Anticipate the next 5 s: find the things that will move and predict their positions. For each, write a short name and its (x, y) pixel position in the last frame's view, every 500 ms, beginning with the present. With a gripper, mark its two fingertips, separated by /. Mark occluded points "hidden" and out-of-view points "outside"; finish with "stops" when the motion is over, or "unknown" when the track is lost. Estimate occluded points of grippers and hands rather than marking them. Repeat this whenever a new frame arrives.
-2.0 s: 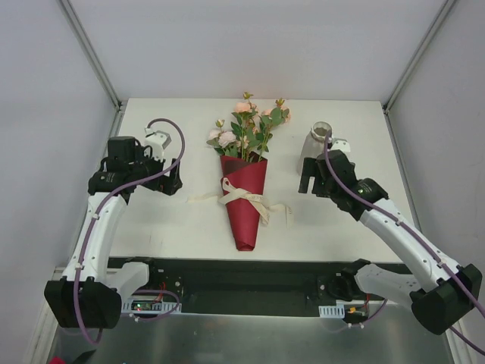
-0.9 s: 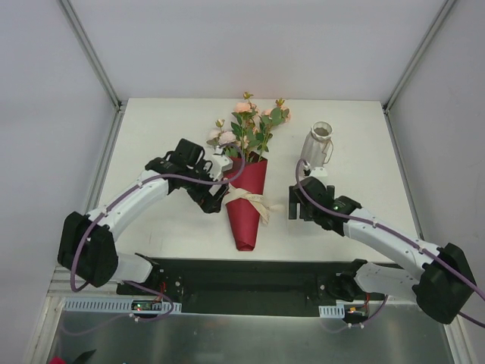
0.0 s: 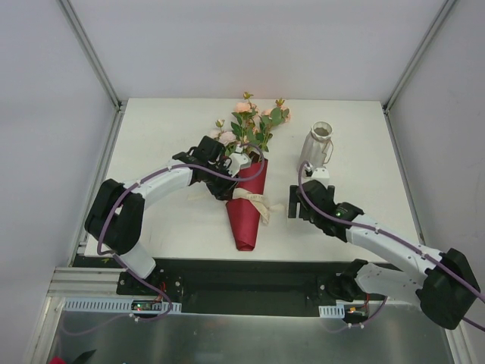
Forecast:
robot's left gripper: (228, 192)/(231, 198) (225, 189)/(226, 189) (221, 189)/(222, 191) (208, 190)/(218, 204) (213, 203)/(214, 204) (208, 190)/(208, 191) (211, 192)/(219, 207) (218, 199)/(218, 200) (202, 185)/(203, 185) (151, 174)/(159, 177) (139, 177)/(165, 184)
robot's right gripper: (292, 207)/(316, 206) (278, 208)/(300, 204) (262, 220)/(283, 209) (255, 214)/(272, 203) (266, 206)/(267, 206) (278, 201)/(278, 201) (282, 202)/(283, 202) (283, 203)/(283, 202) (297, 196)/(297, 196) (353, 191)/(354, 191) (272, 204)/(298, 190)

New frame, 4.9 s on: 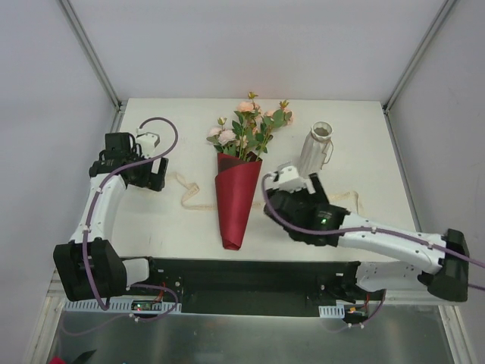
red and brown wrapping paper: (236, 196) (236, 196) (237, 195) (238, 191) (241, 189) (247, 188) (257, 196) (262, 201) (262, 201) (259, 200) (249, 199)
robot's left gripper: (137, 176)/(163, 184) (143, 180)/(168, 187) (143, 181)/(168, 188) (143, 182)/(168, 189) (142, 181)/(167, 188) (145, 176)/(170, 183) (151, 176)/(175, 185) (150, 177)/(174, 187) (149, 176)/(173, 186) (143, 164)/(169, 173) (130, 155)/(160, 162)
robot's right gripper: (288, 195)/(315, 185) (231, 233)/(245, 211) (223, 241)/(233, 217) (225, 232)/(236, 209) (230, 219)/(246, 198) (252, 216)/(275, 200) (219, 205)/(242, 189) (273, 210)/(300, 209) (283, 197)/(300, 201) (260, 175)/(260, 175) (190, 187)/(190, 187)

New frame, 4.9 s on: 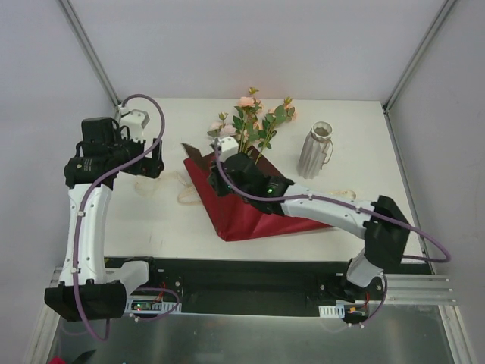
red and brown wrapping paper: (252, 199) (242, 201) (233, 202) (233, 202) (233, 202) (233, 203) (233, 203) (231, 211) (229, 222) (231, 234) (230, 237)
robot's left gripper: (134, 158)/(163, 166) (121, 155)/(153, 162) (131, 153)/(161, 162) (194, 165)/(211, 174) (210, 171)/(219, 177) (213, 176)/(213, 176) (215, 216)/(215, 218) (209, 224)/(198, 254) (204, 175)/(206, 210) (170, 178)/(188, 192) (169, 178)/(186, 189)
robot's right gripper: (208, 180)/(208, 180) (153, 209)/(170, 194) (188, 177)/(209, 164) (251, 184)/(274, 175) (270, 181)/(291, 175) (274, 180)/(292, 175) (280, 166)/(296, 162) (242, 214)/(252, 206) (251, 222)/(267, 210) (233, 167)/(246, 161) (242, 162)/(254, 159)

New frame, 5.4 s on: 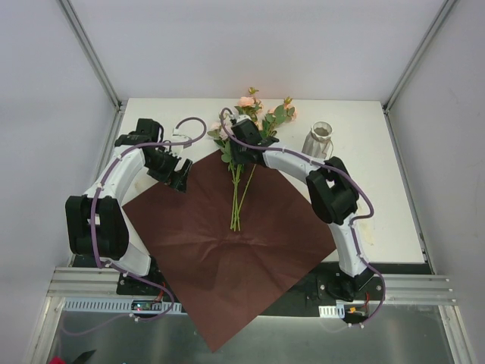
red and brown wrapping paper: (229, 240) (239, 243) (243, 244) stops
long peach rose stem: (242, 147) (240, 149) (233, 148) (227, 148) (229, 151) (230, 154) (241, 135) (259, 98) (277, 61) (339, 33) (367, 29)
peach rose stem: (243, 163) (245, 165) (244, 166) (242, 168) (240, 171) stops
robot's left gripper: (168, 180)/(185, 190) (166, 182)/(183, 192) (166, 182)/(183, 192) (165, 182)/(183, 192) (164, 184)/(182, 193) (163, 184)/(181, 194) (162, 184)/(180, 194) (162, 184)/(179, 194) (158, 182)/(179, 193) (154, 176)/(176, 185) (154, 176)/(176, 185)
robot's right gripper: (235, 159)/(244, 157) (241, 159)/(242, 159) (242, 148)/(243, 148) (234, 169)/(247, 167) (218, 151)/(229, 148) (230, 158)/(236, 156) (230, 157)/(234, 156) (232, 143)/(233, 142) (251, 88)/(251, 88) (355, 22)/(356, 22) (363, 35)/(364, 35)

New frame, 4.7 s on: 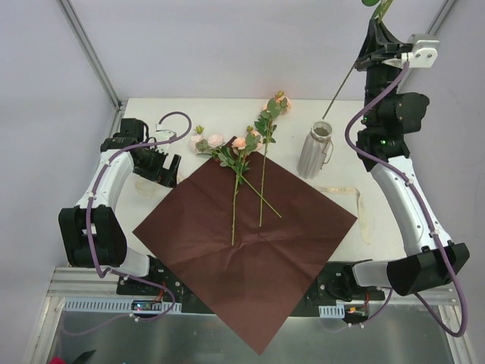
long peach rose stem: (373, 27) (362, 32) (355, 60) (353, 72) stops
peach rose stem: (240, 174) (240, 174) (240, 174) (240, 174) (240, 174) (240, 174) (237, 174) (229, 149) (275, 56) (325, 46) (331, 61)
pale pink rose stem: (228, 165) (228, 165) (228, 165) (228, 165) (228, 165) (228, 165) (228, 165) (213, 165) stops
robot's left gripper: (154, 176)/(176, 185) (154, 176)/(176, 186) (155, 176)/(177, 185) (155, 177)/(177, 185) (153, 177)/(175, 186) (153, 177)/(175, 187) (152, 178)/(174, 188) (151, 177)/(173, 188) (143, 173)/(167, 180) stops
robot's right gripper: (374, 18)/(376, 18) (350, 57)/(351, 57) (321, 99)/(340, 99) (258, 142)/(276, 136) (232, 174)/(247, 170) (226, 182)/(239, 179) (228, 186)/(237, 184) (226, 167)/(227, 167) (262, 82)/(263, 82) (320, 63)/(321, 63) (322, 83)/(323, 83)

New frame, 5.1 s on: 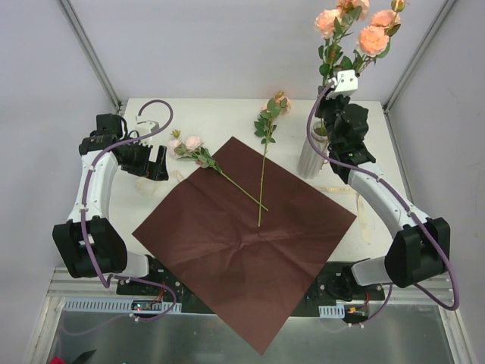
peach rose stem: (332, 64) (316, 102) stops
pale pink rose stem: (211, 165) (211, 165) (211, 165) (211, 165) (211, 165) (211, 159) (218, 104) (225, 48) (313, 38) (348, 50) (345, 69)
robot's left gripper: (145, 170)/(168, 177) (145, 170)/(167, 177) (145, 170)/(167, 177) (145, 171)/(167, 178) (146, 172)/(168, 179) (144, 171)/(167, 179) (131, 170)/(156, 175) (119, 162)/(145, 164) (124, 163)/(148, 166) stops
robot's right gripper: (320, 86)/(323, 86) (285, 107)/(311, 103) (217, 144)/(232, 131) (220, 174)/(231, 163) (219, 182)/(228, 172) (223, 177)/(224, 176) (221, 170)/(221, 170) (229, 83)/(229, 82) (311, 60)/(312, 60) (342, 67)/(343, 67) (335, 92)/(337, 92)

